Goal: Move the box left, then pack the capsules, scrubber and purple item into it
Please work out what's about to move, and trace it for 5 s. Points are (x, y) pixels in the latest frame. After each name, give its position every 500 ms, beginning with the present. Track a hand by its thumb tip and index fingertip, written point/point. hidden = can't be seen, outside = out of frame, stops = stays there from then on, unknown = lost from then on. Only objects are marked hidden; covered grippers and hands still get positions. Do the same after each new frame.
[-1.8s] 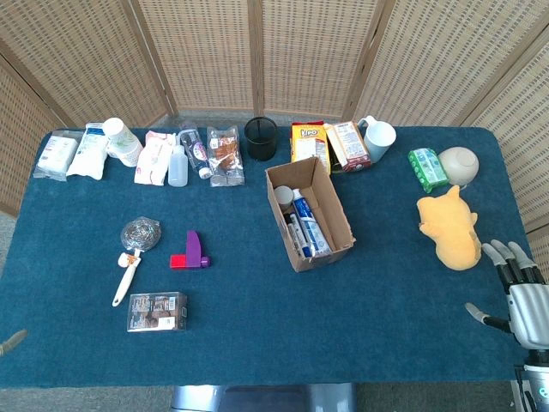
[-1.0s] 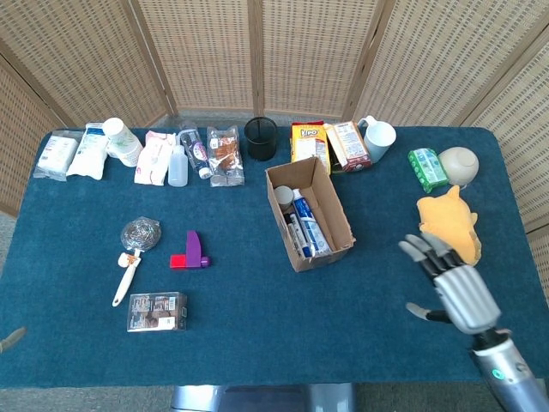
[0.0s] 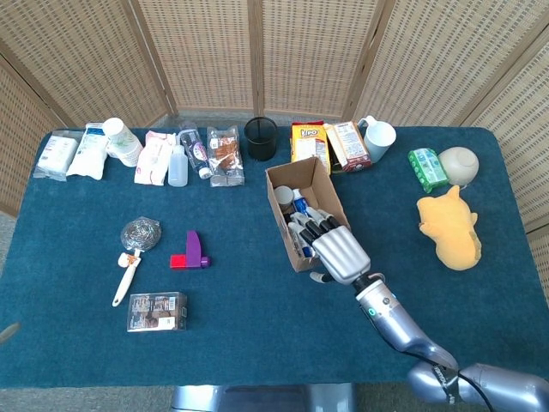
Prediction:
open cardboard box: (309, 215) (313, 214) (319, 213) (319, 219) (295, 229) (262, 227) (250, 225) (253, 228) (243, 238) stops
right robot hand: (311, 275)/(289, 225) (314, 268)/(303, 234) (316, 264)/(314, 243) (312, 273)/(305, 256) (291, 284)/(280, 268) (264, 283)/(251, 268) (250, 281)/(237, 264) (247, 283)/(234, 266) (233, 292)/(220, 276) (240, 304)/(211, 278) (269, 288)/(231, 243)

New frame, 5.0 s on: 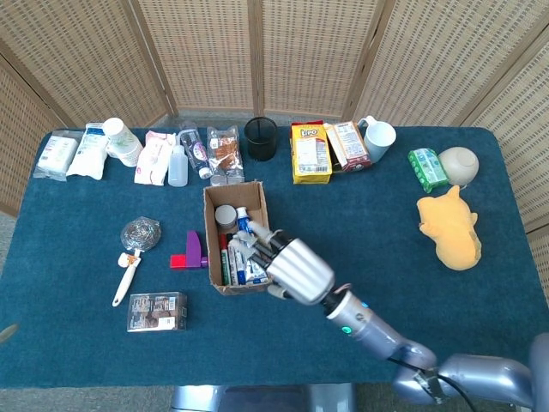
clear pack of brown capsules: (157, 312) (157, 312) (157, 312) (157, 312) (157, 312) (157, 313) (143, 288) (155, 239) (189, 221) (205, 214) (215, 211)
left robot hand: (17, 326)/(0, 261) (25, 326)/(0, 261) (46, 324)/(30, 258) (79, 323)/(75, 256) (123, 334)/(132, 271) (158, 342)/(173, 289) (142, 314)/(153, 261) (148, 265)/(173, 215) (194, 247)/(220, 214) (220, 244)/(243, 221) (232, 243)/(264, 222)
right robot hand: (269, 288)/(231, 243) (355, 265)/(352, 203) (409, 278)/(418, 219) (454, 289)/(474, 233) (462, 289)/(484, 232) (468, 289)/(492, 232) (466, 290)/(489, 232) (464, 290)/(486, 233) (465, 289)/(487, 233) stops

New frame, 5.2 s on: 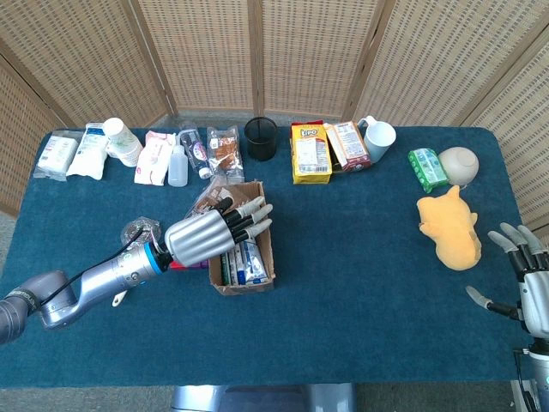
clear pack of brown capsules: (218, 211) (242, 239) (245, 260) stops
steel scrubber with white handle: (136, 253) (136, 253) (136, 253) (136, 253) (136, 253) (136, 253) (137, 254) (134, 240) (154, 222) (197, 217) (230, 229)
left robot hand: (233, 243)/(271, 221) (240, 242)/(274, 216) (190, 240)/(216, 201) (130, 250)/(153, 200) (134, 254)/(151, 208) (139, 255)/(155, 209) (142, 250)/(156, 219) (133, 243)/(148, 204) (150, 225)/(167, 178) (194, 218)/(209, 167) (228, 229)/(239, 178)
right robot hand: (468, 288)/(489, 233) (468, 288)/(490, 233) (462, 290)/(482, 236) (456, 293)/(473, 237) (456, 293)/(473, 237) (455, 293)/(473, 237) (454, 293)/(472, 238) (453, 293)/(470, 238) (453, 294)/(470, 239) (458, 292)/(477, 236) (462, 290)/(483, 235)

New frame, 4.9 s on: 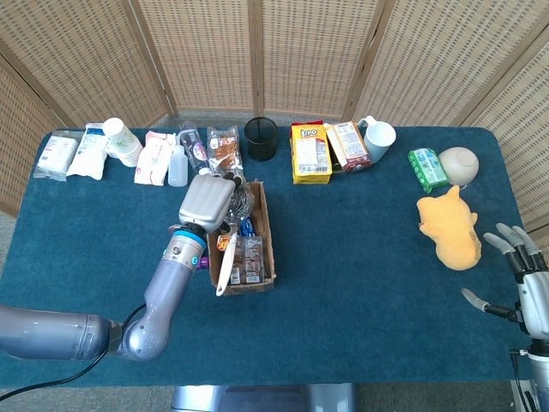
purple and red toy block: (190, 253) (190, 253) (190, 253) (190, 253) (190, 253) (190, 253) (190, 253) (190, 253) (183, 251) (169, 241) (183, 225)
left robot hand: (229, 228)/(241, 180) (223, 230)/(233, 173) (222, 225)/(241, 154) (171, 231)/(186, 169) (142, 264)/(174, 215) (161, 268)/(189, 242) (179, 269)/(204, 241) (188, 269)/(208, 246) (187, 266)/(201, 248) (173, 257)/(189, 236) (189, 242)/(205, 220)
right robot hand: (462, 290)/(484, 235) (461, 291)/(482, 236) (458, 293)/(479, 238) (452, 295)/(471, 239) (452, 294)/(470, 239) (454, 294)/(474, 239) (457, 294)/(478, 239) (459, 293)/(481, 238) (459, 293)/(480, 238) (455, 294)/(476, 238) (455, 294)/(474, 239)

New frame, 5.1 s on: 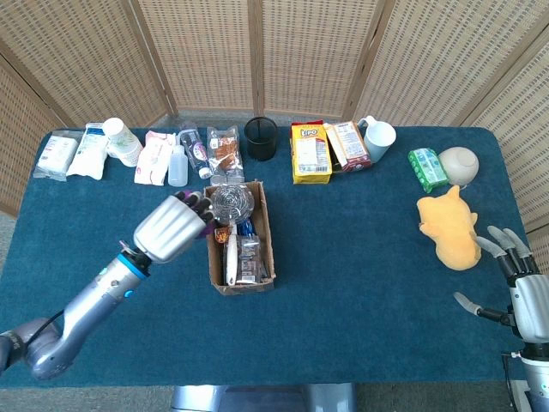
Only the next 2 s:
purple and red toy block: (190, 220) (235, 238) (249, 256) (252, 260) (252, 260)
left robot hand: (196, 238)/(212, 215) (241, 257)/(258, 237) (241, 263)/(270, 225) (185, 248)/(213, 195) (110, 274)/(112, 215)

